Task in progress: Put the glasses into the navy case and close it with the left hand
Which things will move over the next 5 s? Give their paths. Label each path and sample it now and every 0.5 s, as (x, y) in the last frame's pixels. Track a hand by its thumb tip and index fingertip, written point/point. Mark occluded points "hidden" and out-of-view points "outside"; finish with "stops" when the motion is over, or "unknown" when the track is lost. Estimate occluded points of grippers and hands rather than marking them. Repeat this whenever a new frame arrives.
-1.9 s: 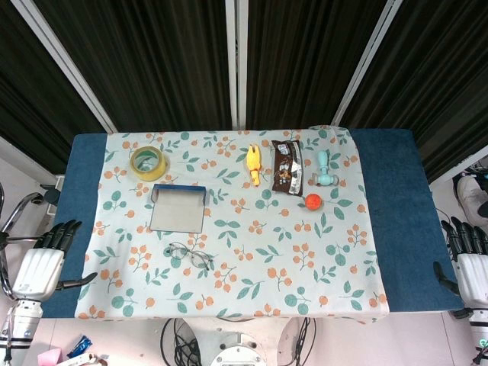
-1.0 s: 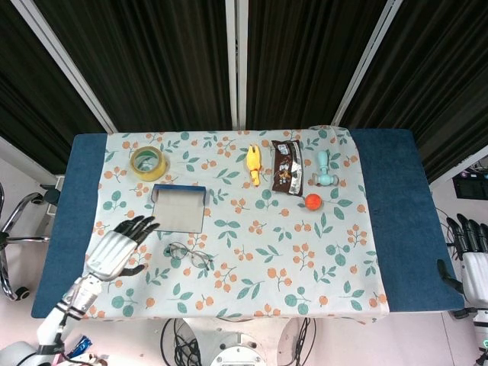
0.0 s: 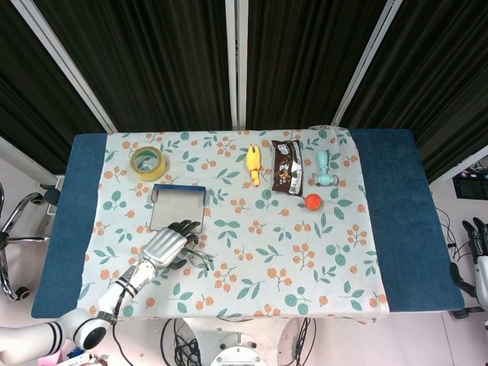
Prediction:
thin-framed glasses: (190, 255) (190, 255) (189, 255) (184, 244) (174, 223) (176, 212) (177, 205) (177, 201) stops
left hand: (186, 261)/(197, 242) (189, 258)/(194, 247) (189, 254)/(192, 248) (183, 242)/(186, 236) (173, 222)/(176, 215) (174, 213)/(177, 205) (175, 205)/(178, 197) (175, 201)/(178, 192) (176, 201)/(181, 186) (169, 227)/(179, 196) (164, 244)/(176, 202)

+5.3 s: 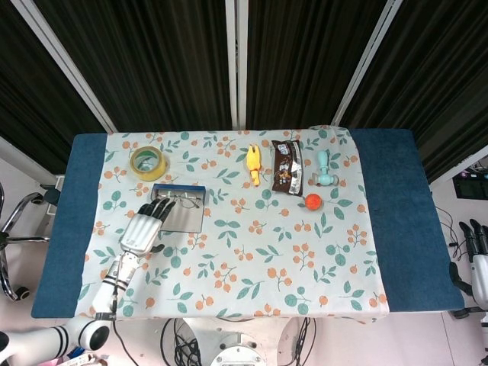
thin-framed glasses: (179, 201) (179, 201) (179, 199) (180, 193) (184, 185) (187, 178) (188, 179) (188, 194) hidden hidden hidden
navy glasses case: (178, 208) (178, 208) (178, 206) (179, 200) (183, 190) (186, 182) (188, 181) (188, 195) (180, 219) (170, 239) (173, 238)
left hand: (164, 246)/(175, 202) (170, 240)/(181, 200) (173, 230)/(183, 197) (173, 222)/(181, 197) (173, 211)/(179, 190) (179, 201)/(184, 183) (183, 196)/(188, 178) (180, 208)/(185, 191) (170, 227)/(175, 213) (161, 242)/(167, 227) (162, 242)/(171, 224)

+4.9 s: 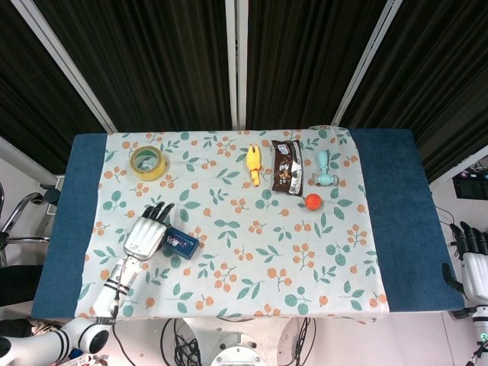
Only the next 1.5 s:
left hand: (162, 242)/(169, 225) (165, 241)/(175, 220) (170, 238)/(187, 202) (154, 232)/(158, 188)

